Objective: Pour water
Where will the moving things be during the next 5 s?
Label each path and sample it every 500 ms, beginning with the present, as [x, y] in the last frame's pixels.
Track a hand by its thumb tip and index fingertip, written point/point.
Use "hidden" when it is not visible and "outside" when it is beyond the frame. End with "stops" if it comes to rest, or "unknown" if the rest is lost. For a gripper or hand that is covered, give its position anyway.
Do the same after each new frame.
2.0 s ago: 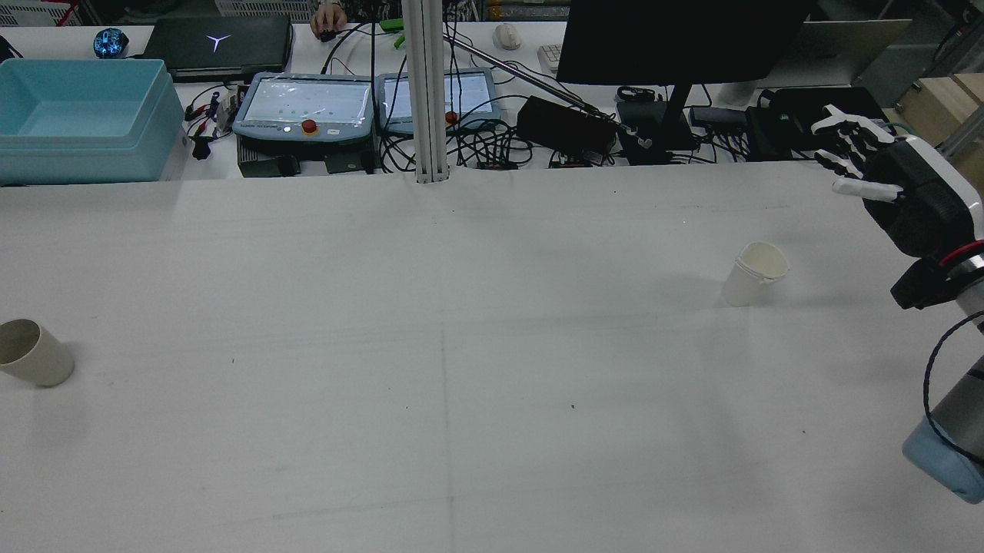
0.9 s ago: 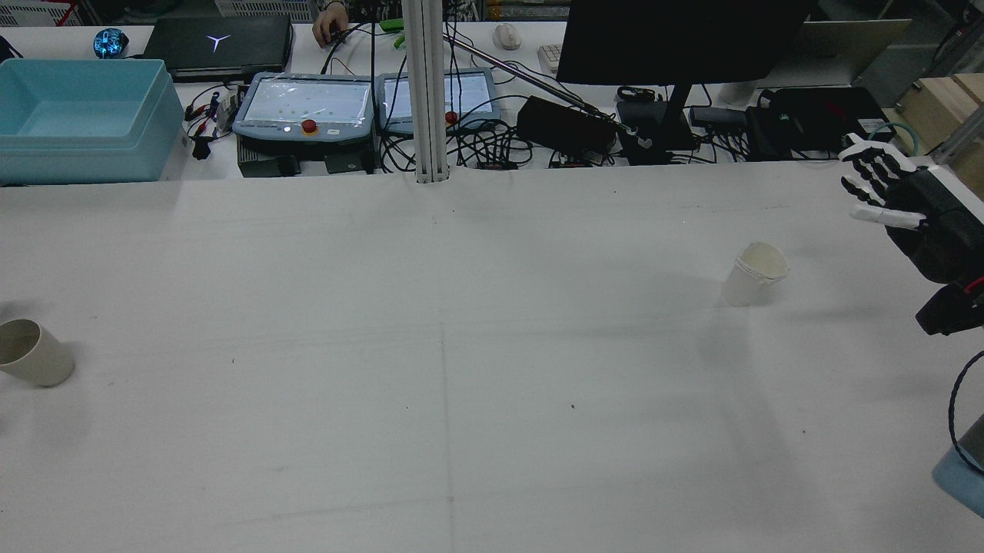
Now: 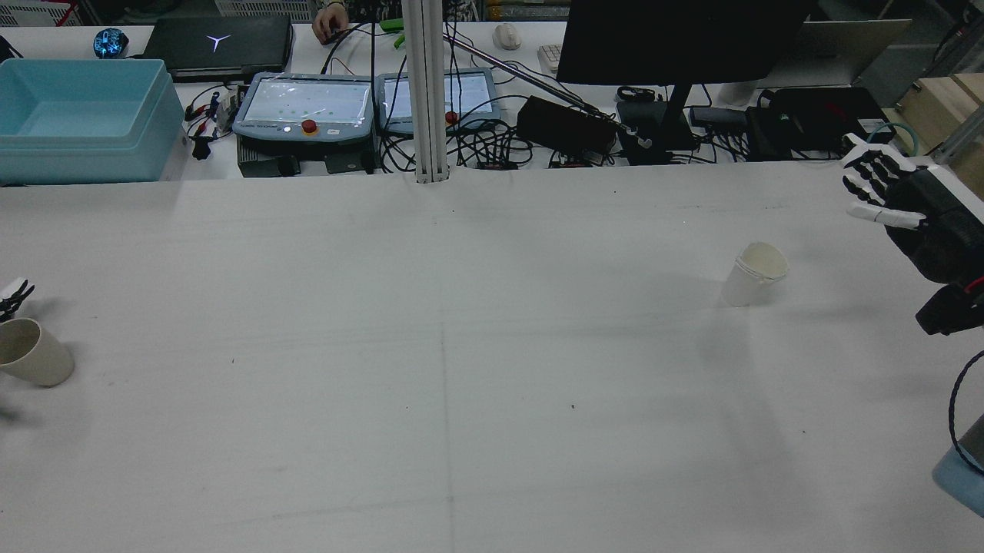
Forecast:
beige paper cup: [34, 353] [34, 353] [34, 353] [35, 352] [34, 349] [37, 341] [41, 320] [45, 291] [43, 285] stops
left robot hand: [0, 406]/[26, 280] [8, 403]/[38, 275] [18, 404]/[47, 276] [38, 407]/[69, 284] [46, 390]/[63, 322] [61, 375]/[64, 317] [74, 349]/[73, 300] [86, 317]/[86, 276] [86, 310]/[85, 271] stops
right robot hand: [847, 210]/[841, 163] [855, 213]/[841, 160] [859, 215]/[842, 158] [865, 216]/[847, 157] [870, 214]/[851, 148] [876, 212]/[857, 144] [880, 235]/[866, 175] [882, 273]/[878, 228] [829, 293]/[826, 248] [793, 302]/[784, 247] [768, 301]/[757, 242]

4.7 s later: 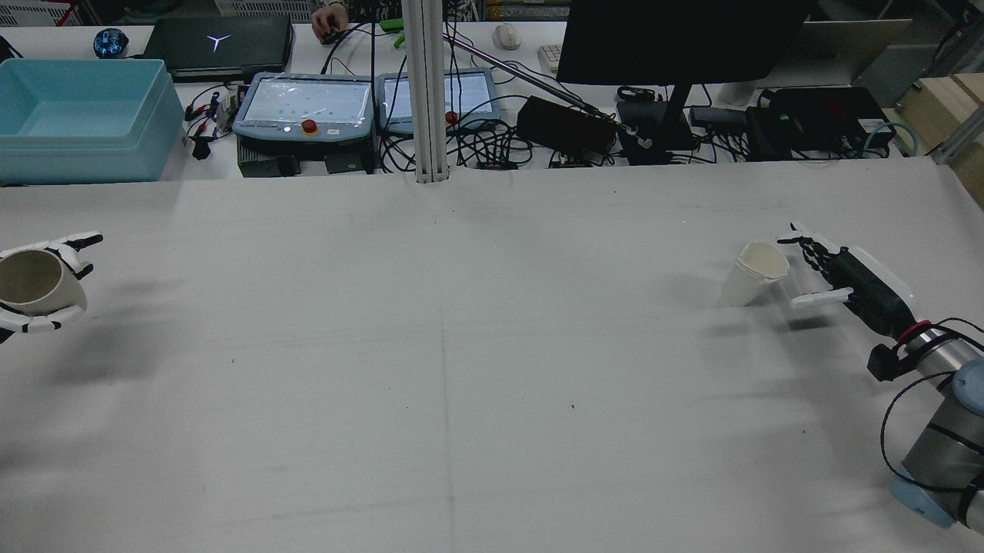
beige paper cup: [38, 284] [38, 283] [35, 285] [56, 278] [162, 264] [347, 317] [389, 322] [423, 309] [410, 310] [247, 279] [73, 248]
white paper cup: [755, 273] [756, 273] [753, 272] [772, 230] [832, 126] hidden [532, 155] [483, 210] [610, 106] [803, 100] [972, 122]
left robot hand: [81, 307]/[80, 270] [81, 306]/[79, 269] [78, 309]/[75, 270] [98, 304]/[96, 262] [200, 295]/[204, 252] [371, 355]/[384, 311] [411, 360]/[425, 316] [445, 348]/[460, 305] [432, 349]/[449, 308] [274, 314]/[288, 272] [104, 279]/[113, 235]
right robot hand: [790, 303]/[776, 241] [753, 299]/[743, 242] [740, 297]/[732, 246] [760, 257]/[749, 212] [810, 158]/[793, 117] outside [550, 194]/[509, 117] [493, 243]/[459, 177] [620, 147]/[587, 56] [795, 140]/[775, 73] [949, 156]/[938, 118]

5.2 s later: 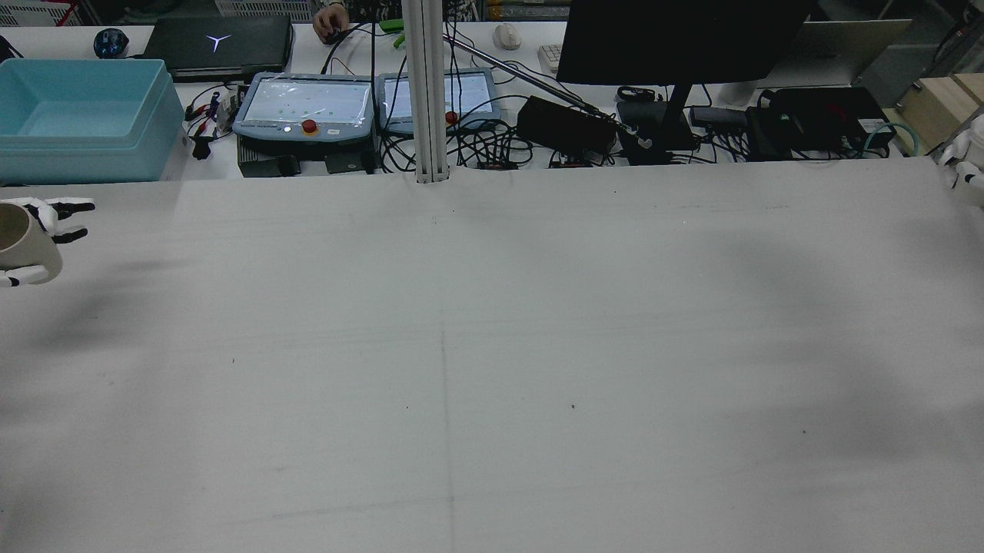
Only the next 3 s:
beige paper cup: [18, 243] hidden hidden hidden [2, 353] [9, 355] [12, 356]
white paper cup: [976, 163] [915, 200] [841, 245] [849, 247] stops
left robot hand: [46, 272]/[54, 227] [5, 302]/[8, 252] [0, 330]/[0, 285] outside [0, 384]/[28, 339] [0, 390]/[45, 334] [0, 395]/[45, 288]
right robot hand: [956, 187]/[941, 158] [890, 216]/[876, 175] [870, 232]/[848, 193] [890, 209]/[884, 138] [893, 205]/[891, 129] [895, 202]/[895, 126] [900, 199]/[903, 121]

